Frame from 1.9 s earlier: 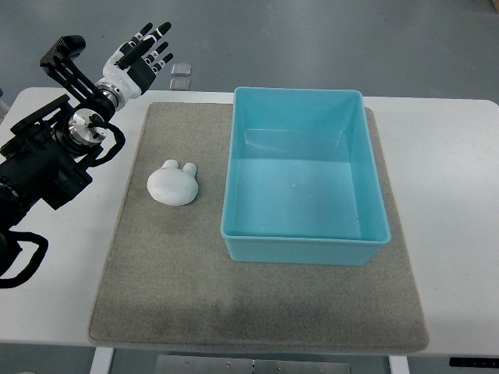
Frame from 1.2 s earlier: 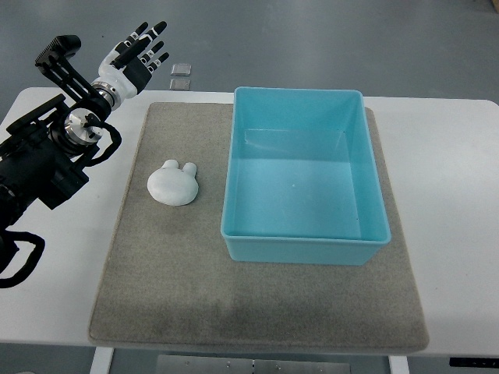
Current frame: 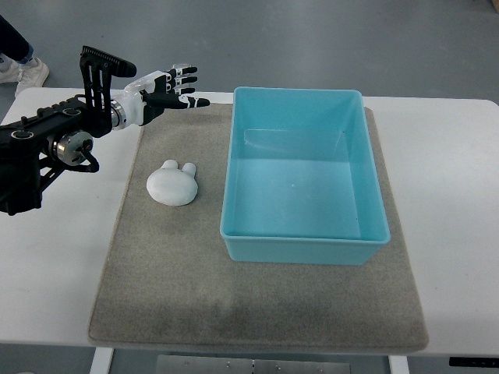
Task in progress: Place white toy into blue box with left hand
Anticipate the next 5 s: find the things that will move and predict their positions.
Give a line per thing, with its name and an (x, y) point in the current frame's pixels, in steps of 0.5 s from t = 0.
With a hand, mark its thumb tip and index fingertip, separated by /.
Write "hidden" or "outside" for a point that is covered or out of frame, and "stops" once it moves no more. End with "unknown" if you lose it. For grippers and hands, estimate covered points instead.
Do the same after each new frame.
white bunny toy: (173, 185) (173, 185) (173, 185) (173, 185) (173, 185) (173, 185) (172, 182) (172, 172) (183, 150) (205, 120) (228, 101)
black and white robot hand: (209, 102)/(196, 69) (187, 138)/(198, 92) (172, 166)/(201, 114) (168, 185)/(207, 137) (167, 194)/(207, 151) (166, 201)/(206, 162) (170, 197)/(198, 169) (177, 180)/(191, 161) (188, 157)/(201, 138) (210, 127)/(222, 106) (232, 109)/(244, 86)

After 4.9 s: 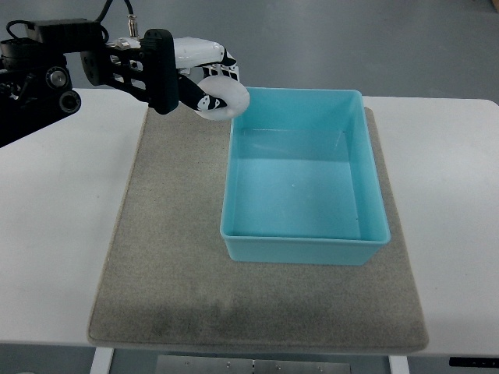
white bunny toy: (221, 97) (247, 115) (272, 134) (271, 190) (263, 169) (262, 163) stops
black and white robot hand: (226, 104)/(238, 82) (250, 124)/(264, 101) (273, 144)/(290, 120) (267, 162)/(304, 111) (240, 108)/(264, 51) (226, 75)/(225, 10) (211, 47)/(186, 0) (195, 31)/(163, 6) (185, 26)/(158, 18) (182, 30)/(160, 24) (181, 33)/(160, 26)

